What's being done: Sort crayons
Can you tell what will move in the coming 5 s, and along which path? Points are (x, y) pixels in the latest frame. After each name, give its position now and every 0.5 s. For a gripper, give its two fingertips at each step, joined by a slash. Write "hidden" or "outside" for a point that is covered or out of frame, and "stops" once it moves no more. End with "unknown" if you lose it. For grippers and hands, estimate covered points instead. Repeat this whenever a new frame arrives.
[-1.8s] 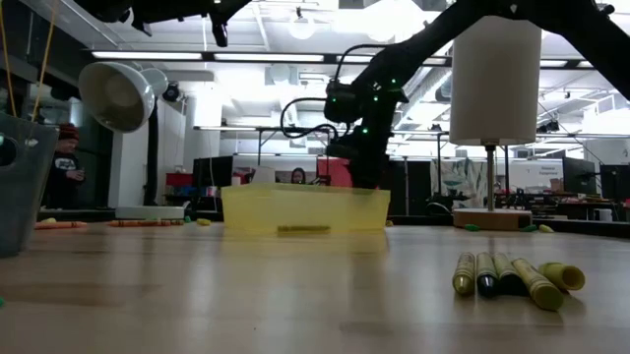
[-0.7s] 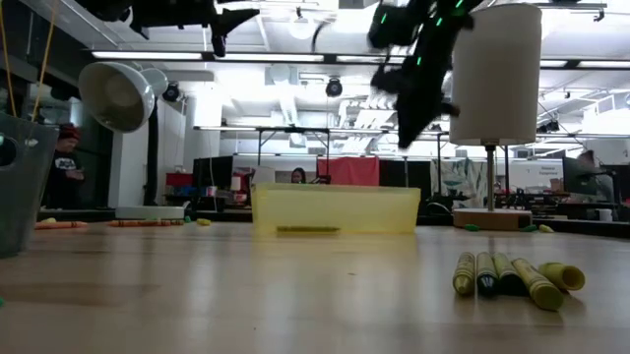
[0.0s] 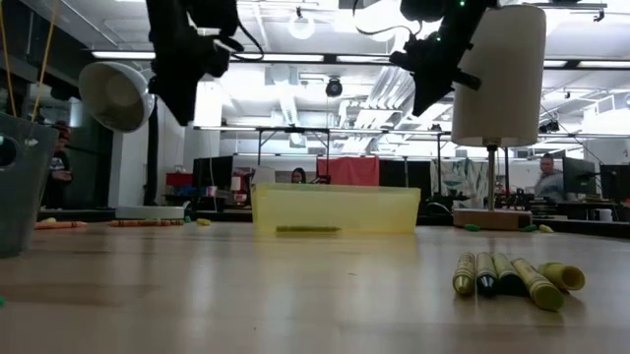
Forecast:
orange crayon: (141, 223) (141, 223) (141, 223) (141, 223) (147, 219) (202, 176) (282, 47) (306, 34) (311, 34) (311, 34) (349, 34)
robot's left gripper: (184, 125)/(188, 121) (181, 178)/(184, 178) (157, 205)/(161, 208) (139, 220)/(143, 223) (137, 229)/(140, 230) (202, 179)/(202, 179) (283, 50)/(283, 50) (308, 35)/(308, 35) (314, 33)/(314, 33) (313, 35)/(313, 35) (280, 52)/(281, 43)
robot's right gripper: (416, 115)/(416, 115) (411, 122)/(411, 122) (409, 121)/(409, 121) (409, 121)/(409, 121) (409, 121)/(409, 121) (404, 120)/(404, 120) (340, 49)/(340, 49) (311, 5)/(313, 20) (302, 14)/(305, 32) (304, 23)/(304, 25) (342, 26)/(342, 26)

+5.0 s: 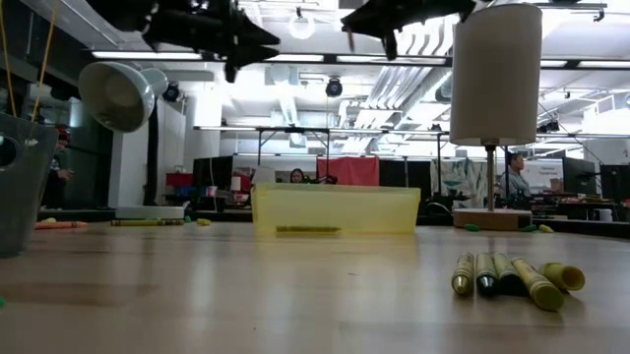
robot's left gripper: (280, 52)/(281, 43) (267, 48)/(269, 37) (265, 52)/(268, 43) (264, 55)/(267, 46) (264, 56)/(267, 47) (263, 57)/(267, 49) (263, 58)/(267, 49) (268, 38)/(269, 24) (276, 26)/(276, 10) (285, 20)/(286, 10) (278, 41)/(279, 28)
robot's right gripper: (342, 26)/(342, 26) outside outside outside outside outside outside (349, 17)/(349, 39) (305, 27)/(308, 42) (310, 10)/(312, 26) (312, 23)/(316, 37)

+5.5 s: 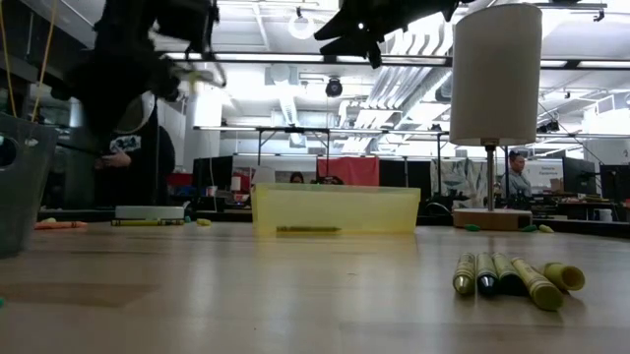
orange crayon: (57, 225) (57, 225) (57, 225) (59, 225) (143, 183) (233, 81) (288, 12) (298, 10) (306, 9) (312, 9) hidden
robot's left gripper: (98, 133)/(108, 132) (41, 198)/(57, 203) (53, 215)/(66, 220) (48, 231)/(59, 236) (123, 206)/(123, 206) (279, 16)/(279, 16) outside outside outside (302, 4)/(302, 3) (272, 22)/(273, 9)
robot's right gripper: (316, 39)/(321, 51) (319, 44)/(324, 55) (319, 45)/(324, 56) (321, 48)/(326, 60) (322, 52)/(328, 64) outside/(319, 17) outside/(312, 12) outside/(302, 15) (296, 11)/(296, 21) (299, 15)/(299, 16) (351, 8)/(351, 9)

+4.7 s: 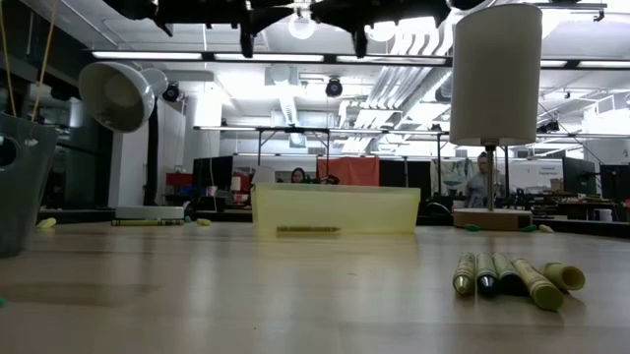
robot's left gripper: (295, 9)/(295, 2) (267, 28)/(269, 16) (270, 49)/(272, 38) (269, 50)/(272, 39) (269, 50)/(272, 39) (269, 50)/(272, 39) (269, 50)/(272, 38) (271, 36)/(272, 22) (269, 47)/(271, 31) (147, 173)/(153, 173) (143, 209)/(149, 213)
robot's right gripper: (312, 14)/(312, 15) outside outside outside outside outside outside (337, 26)/(340, 51) (330, 45)/(330, 66) (326, 54)/(333, 75) (327, 54)/(334, 74)

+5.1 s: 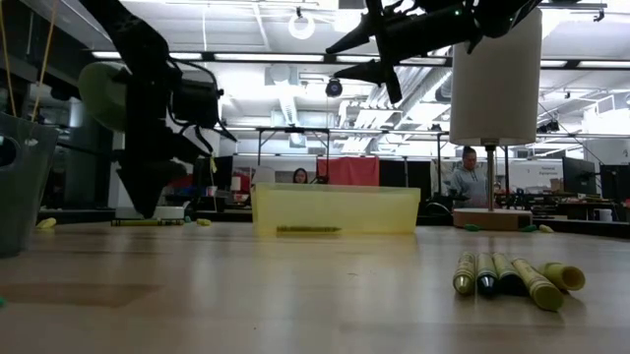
yellow-green crayon: (140, 223) (138, 223) (187, 133) (236, 44) (275, 6) (307, 11) (312, 11) (327, 22) (342, 34) (336, 82) (361, 206)
robot's left gripper: (142, 211)/(148, 216) (138, 224)/(143, 228) (133, 228)/(135, 228) (230, 108)/(230, 108) (276, 6)/(276, 6) (310, 10)/(310, 10) (311, 8)/(311, 8) (311, 7)/(311, 7) (300, 32)/(300, 23) (259, 10)/outside (253, 2)/outside
robot's right gripper: (327, 53)/(334, 74) (326, 59)/(333, 79) (326, 57)/(332, 78) (330, 16)/(332, 41) outside outside outside/(298, 4) outside/(297, 1) outside/(327, 0) (315, 81)/(315, 81) (357, 198)/(358, 198)

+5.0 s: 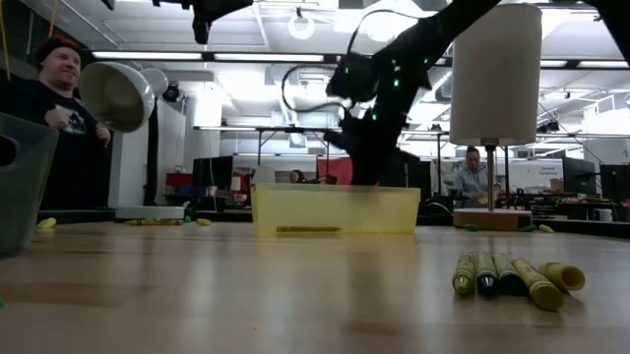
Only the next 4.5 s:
yellow-green crayon: (361, 205) (360, 221) hidden hidden hidden hidden hidden hidden hidden hidden
yellow crayon: (155, 222) (155, 222) (155, 222) (155, 222) (155, 222) (155, 222) (154, 222) (153, 222) (146, 214) (224, 107)
robot's left gripper: (253, 1)/outside (255, 5)/outside (255, 5)/outside (255, 7)/outside (240, 103)/(248, 93) (171, 201)/(177, 205) (181, 209)/(186, 212) (171, 227)/(176, 230) (168, 221)/(168, 221) (240, 107)/(240, 107)
robot's right gripper: (357, 195)/(357, 195) (362, 217)/(365, 217) (338, 176)/(356, 180) (335, 52)/(342, 71) (334, 46)/(342, 65) (336, 48)/(344, 67) (334, 43)/(342, 63) (335, 44)/(344, 65) (338, 49)/(346, 68) (355, 52)/(360, 74)

